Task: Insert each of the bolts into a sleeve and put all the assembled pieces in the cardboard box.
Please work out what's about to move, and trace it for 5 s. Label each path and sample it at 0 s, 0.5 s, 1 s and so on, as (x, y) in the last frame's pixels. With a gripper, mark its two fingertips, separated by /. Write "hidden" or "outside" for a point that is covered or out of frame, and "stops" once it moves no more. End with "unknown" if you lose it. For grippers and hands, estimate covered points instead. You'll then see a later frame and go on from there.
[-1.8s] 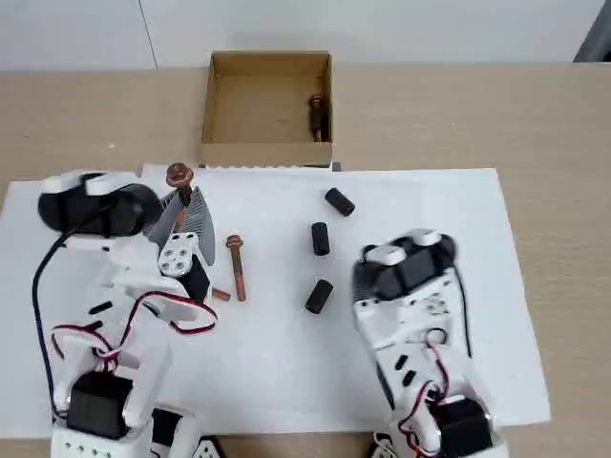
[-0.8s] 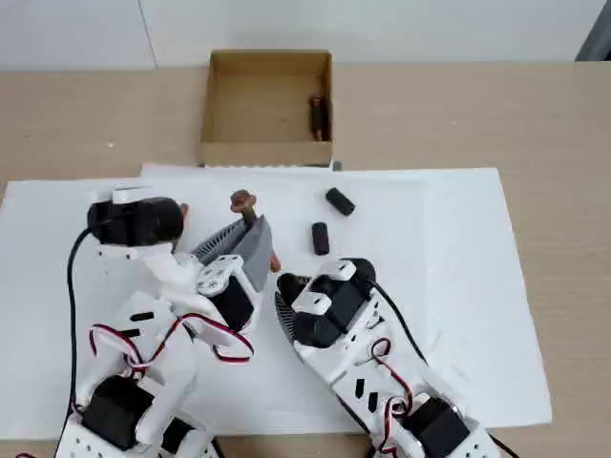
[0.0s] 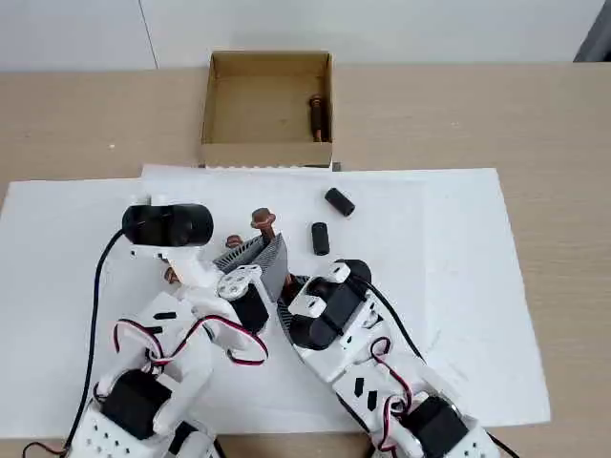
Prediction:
copper-coloured bolt: (275, 249) (273, 252) (268, 267) (284, 281) (296, 293) (302, 299) (331, 287) (360, 272) (372, 262) hidden hidden
black sleeve: (293, 289) (292, 290) (292, 289) (296, 290) (297, 290) (297, 291) (326, 280) (356, 265) (369, 255) hidden hidden
left gripper: (264, 235)/(281, 233) (262, 239)/(279, 239) (256, 262)/(274, 260) (273, 274)/(289, 273) (273, 275)/(300, 286) (256, 258)/(294, 269) (212, 246)/(236, 250) (188, 257)/(200, 259) (187, 275)/(199, 277) stops
right gripper: (279, 294)/(297, 276) (278, 295)/(297, 278) (279, 294)/(297, 277) (281, 295)/(300, 278) (282, 293)/(303, 276) (281, 294)/(302, 276) (312, 283)/(333, 269) (343, 267)/(365, 258) (355, 245)/(377, 236) (334, 189)/(355, 179) (312, 145)/(331, 134)

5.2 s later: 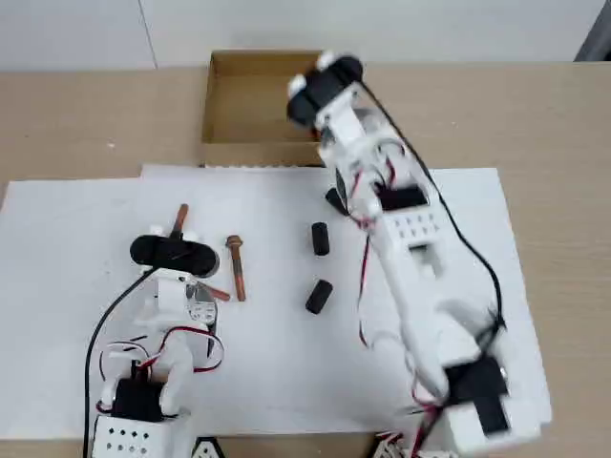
right gripper: (305, 129)/(324, 118) (293, 125)/(311, 114) (286, 126)/(314, 108) (291, 122)/(318, 105) (306, 151)/(336, 137) (315, 192)/(346, 179) (319, 214)/(348, 200) (327, 214)/(352, 201) (329, 212)/(351, 201) (330, 211)/(349, 201) (335, 210)/(353, 201)

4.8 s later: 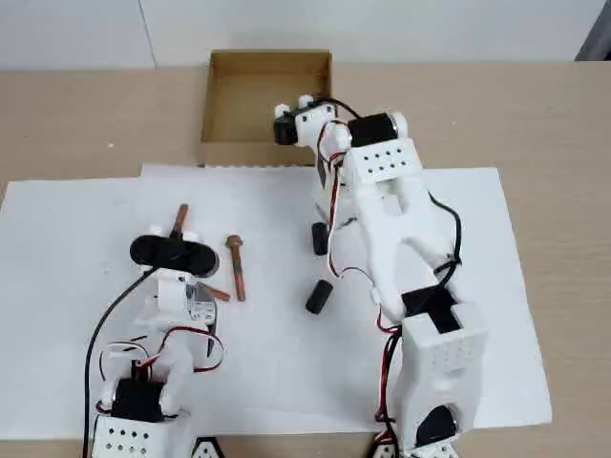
black sleeve: hidden hidden (405, 254) (433, 265) (455, 280) (467, 286) (475, 287) (475, 287) (475, 287) (475, 287) (459, 279)
copper-coloured bolt: (237, 267) (237, 267) (237, 267) (237, 267) (237, 267) (237, 267) (237, 267) (238, 268) (242, 259) (246, 249) (240, 230)
left gripper: (188, 279)/(200, 281) (188, 279)/(200, 281) (188, 279)/(200, 281) (185, 256)/(198, 258) (176, 221)/(189, 222) (196, 236)/(210, 237) (223, 258)/(239, 259) (225, 255)/(250, 258) (232, 246)/(251, 248) (238, 238)/(251, 238) (231, 219)/(246, 219)
right gripper: (331, 210)/(348, 200) (341, 209)/(360, 203) (375, 239)/(396, 235) (422, 272)/(445, 271) (440, 284)/(467, 290) (449, 287)/(478, 298) (455, 287)/(485, 300) (455, 287)/(485, 300) (455, 287)/(485, 300) (455, 287)/(485, 300) (442, 278)/(470, 286)

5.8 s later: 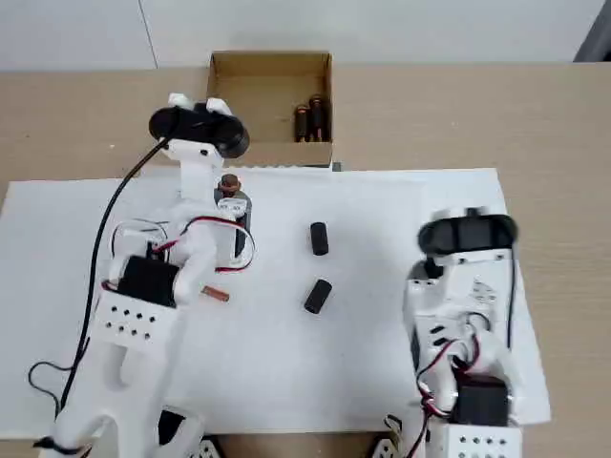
black sleeve: (433, 265) (369, 252) (316, 251) (305, 255) (308, 255) (312, 255) stops
copper-coloured bolt: (231, 200) (230, 197) (241, 191) (266, 203) (270, 205) (269, 201) (272, 200) (278, 205) (285, 210) (292, 215) (293, 216)
left gripper: (221, 190)/(238, 190) (221, 186)/(236, 184) (221, 177)/(240, 173) (246, 189)/(265, 184) (250, 190)/(270, 185) (249, 185)/(269, 180) (252, 184)/(272, 178) (258, 188)/(279, 183) (264, 192)/(285, 188) (273, 197)/(294, 193) (274, 198)/(295, 195)
right gripper: (420, 263)/(446, 264) (358, 257)/(382, 251) (305, 260)/(328, 247) (294, 263)/(317, 249) (297, 264)/(320, 249) (301, 264)/(323, 249) (304, 263)/(325, 247) (304, 261)/(325, 245) stops

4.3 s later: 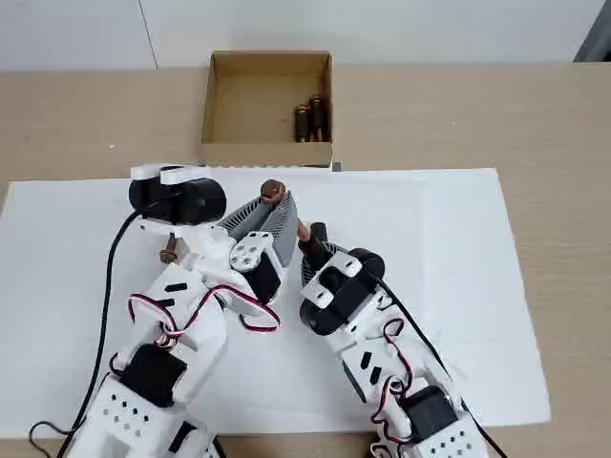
black sleeve: (315, 253) (317, 254) (316, 252) (318, 250) (318, 248) (317, 248) (316, 248) (338, 239) hidden hidden hidden
copper-coloured bolt: (288, 213) (295, 216) (293, 218) (302, 231) (311, 248) (315, 250) (319, 253) (347, 241) (364, 236) (381, 232) hidden
left gripper: (268, 195)/(289, 191) (277, 198)/(298, 195) (274, 201)/(295, 197) (284, 214)/(304, 211) (289, 227)/(312, 225) (273, 211)/(305, 211) (258, 195)/(297, 197) (216, 197)/(226, 198) (194, 218)/(205, 220) (172, 239)/(183, 242) (172, 239)/(183, 242)
right gripper: (304, 259)/(325, 242) (304, 260)/(326, 242) (304, 259)/(325, 240) (304, 255)/(325, 236) (303, 253)/(324, 233) (302, 253)/(324, 233) (301, 253)/(324, 233) (330, 238)/(352, 222) (347, 224)/(370, 212) (365, 211)/(387, 201) (344, 142)/(365, 131)

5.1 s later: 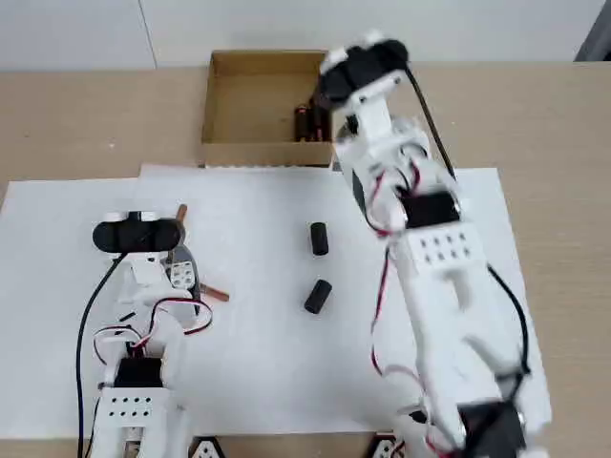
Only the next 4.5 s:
copper-coloured bolt: hidden hidden hidden (259, 135) hidden (251, 147) stops
right gripper: (339, 130)/(360, 119) (305, 115)/(324, 105) (281, 128)/(302, 113) (273, 131)/(300, 109) (288, 128)/(315, 109) (305, 158)/(335, 147) (300, 193)/(332, 189) (299, 232)/(332, 228) (301, 251)/(333, 245) (306, 256)/(331, 248)

